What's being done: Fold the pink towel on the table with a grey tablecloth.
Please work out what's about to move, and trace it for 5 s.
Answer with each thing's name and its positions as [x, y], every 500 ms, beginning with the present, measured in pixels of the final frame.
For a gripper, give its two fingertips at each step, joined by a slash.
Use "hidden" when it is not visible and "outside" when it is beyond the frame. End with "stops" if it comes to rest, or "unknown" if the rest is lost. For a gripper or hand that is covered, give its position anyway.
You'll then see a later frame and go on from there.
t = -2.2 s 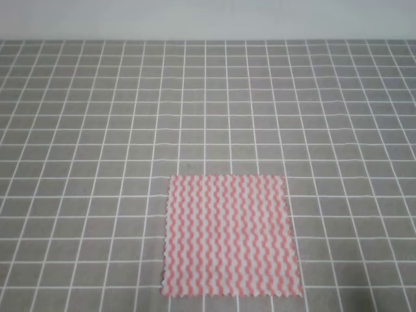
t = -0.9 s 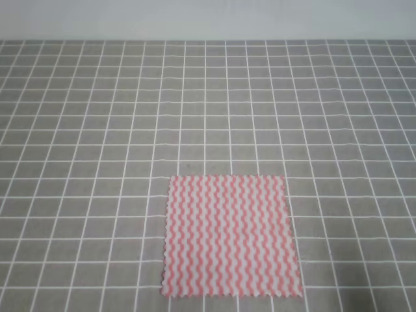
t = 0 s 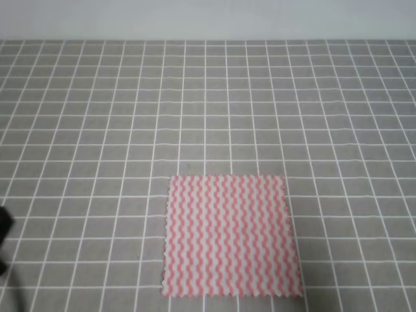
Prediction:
left gripper: [12, 220]/[5, 268] [69, 211]/[61, 251] [130, 210]/[123, 249] [154, 207]/[152, 243] [153, 202]/[152, 238] [153, 202]/[152, 238] [154, 202]/[152, 239] [154, 202]/[153, 239] [154, 203]/[153, 240] [155, 204]/[153, 242] [156, 205]/[151, 256]
right gripper: outside [405, 249]/[402, 263] [399, 247]/[396, 262] [368, 229]/[367, 244] [324, 237]/[324, 252] [300, 263]/[301, 283] [291, 265]/[290, 291] [287, 262]/[285, 289] [286, 262]/[285, 290] [287, 263]/[291, 289] [278, 238]/[280, 263]

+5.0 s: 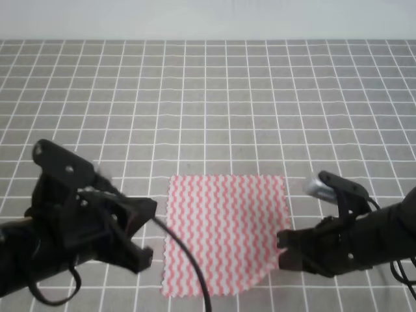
pink zigzag towel: [226, 233] [222, 223] [222, 220] [222, 218] [222, 218] [222, 218] [222, 218] [225, 214] [227, 209] [227, 206] [228, 205]
left gripper: [156, 205]/[151, 256] [173, 233]/[188, 257] [176, 246]/[192, 284] [172, 253]/[186, 289] [168, 259]/[180, 291] [167, 263]/[175, 285] [169, 268]/[173, 279] [173, 241]/[176, 249] [173, 208]/[176, 215] [171, 193]/[175, 199] [172, 191]/[176, 198]
right gripper: [278, 238]/[280, 263] [271, 205]/[272, 227] [263, 194]/[266, 216] [261, 189]/[264, 210] [261, 190]/[264, 211] [261, 190]/[264, 211] [261, 190]/[264, 211] [264, 186]/[267, 207] [267, 179]/[271, 199] [267, 174]/[272, 194] [268, 175]/[274, 195]

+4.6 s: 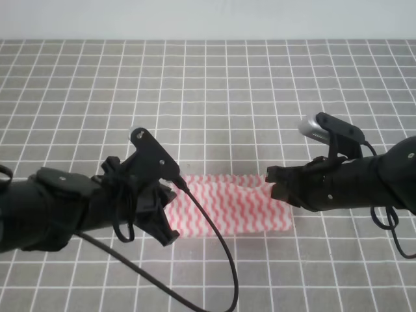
left gripper: [172, 189]/[176, 196] [172, 192]/[176, 199] [172, 192]/[176, 199] [171, 188]/[176, 195] [172, 190]/[177, 196] [172, 186]/[177, 193] [167, 173]/[175, 187] [172, 149]/[187, 173] [181, 150]/[195, 175] [197, 179]/[207, 201] [199, 184]/[208, 201]
right gripper: [266, 174]/[272, 193] [268, 175]/[274, 195] [272, 174]/[280, 195] [280, 167]/[287, 188] [277, 164]/[282, 186] [276, 167]/[281, 188] [275, 169]/[281, 191] [270, 166]/[274, 188] [266, 162]/[269, 185] [270, 169]/[275, 192] [274, 176]/[280, 202]

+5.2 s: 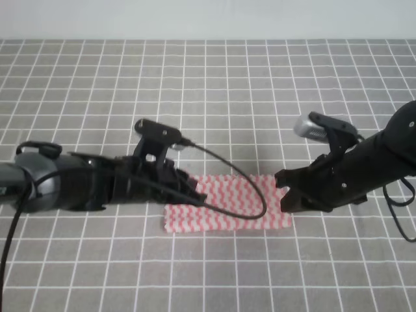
left gripper: [197, 183]/[206, 198] [213, 178]/[216, 192] [222, 194]/[218, 208] [210, 187]/[207, 200] [198, 181]/[195, 191] [189, 180]/[187, 189] [187, 188]/[185, 198] [185, 192]/[183, 203] stops
right gripper: [276, 179]/[281, 207] [272, 185]/[278, 213] [270, 184]/[276, 211] [262, 178]/[267, 205] [254, 172]/[259, 198] [253, 168]/[258, 193] [264, 166]/[269, 191] [270, 164]/[273, 190] [269, 167]/[272, 193] [268, 173]/[272, 198] [272, 171]/[275, 197]

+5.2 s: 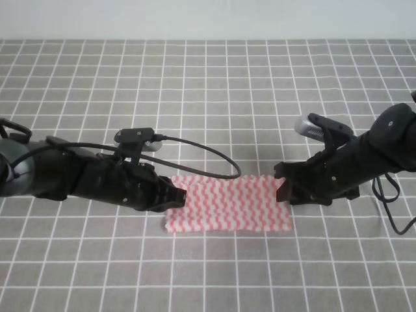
pink zigzag towel: [228, 203] [228, 203] [228, 203] [228, 203] [225, 202] [221, 200] [214, 199] [202, 201] [200, 202] stops
left gripper: [185, 192]/[183, 203] [185, 192]/[183, 203] [185, 192]/[183, 203] [185, 192]/[183, 203] [185, 192]/[183, 203] [185, 192]/[183, 203] [185, 192]/[183, 203] [184, 187]/[182, 197] [180, 182]/[178, 191] [176, 186]/[174, 195] [176, 185]/[174, 194]
right gripper: [274, 170]/[277, 197] [273, 171]/[275, 199] [272, 173]/[274, 203] [272, 174]/[274, 204] [264, 167]/[266, 198] [252, 157]/[253, 187] [232, 150]/[234, 180] [202, 156]/[206, 185] [198, 155]/[201, 184] [193, 152]/[195, 181] [186, 155]/[187, 184]

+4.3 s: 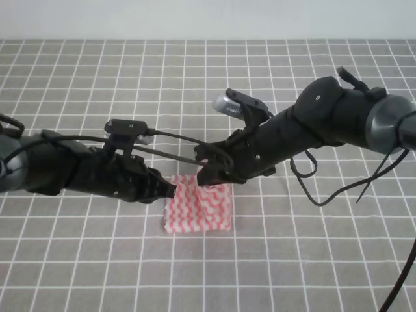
left gripper: [176, 187]/[174, 195] [176, 186]/[174, 194] [177, 185]/[175, 193] [182, 187]/[179, 196] [190, 190]/[186, 201] [190, 199]/[186, 210] [190, 198]/[185, 208] [187, 208]/[183, 217] [186, 175]/[182, 184] [185, 186]/[181, 194] [186, 184]/[182, 193]
right gripper: [196, 151]/[198, 180] [189, 154]/[190, 183] [182, 156]/[182, 186] [187, 161]/[189, 193] [201, 167]/[206, 201] [211, 175]/[219, 211] [214, 176]/[223, 212] [213, 173]/[222, 207] [209, 158]/[218, 189] [208, 146]/[217, 172] [213, 146]/[220, 174]

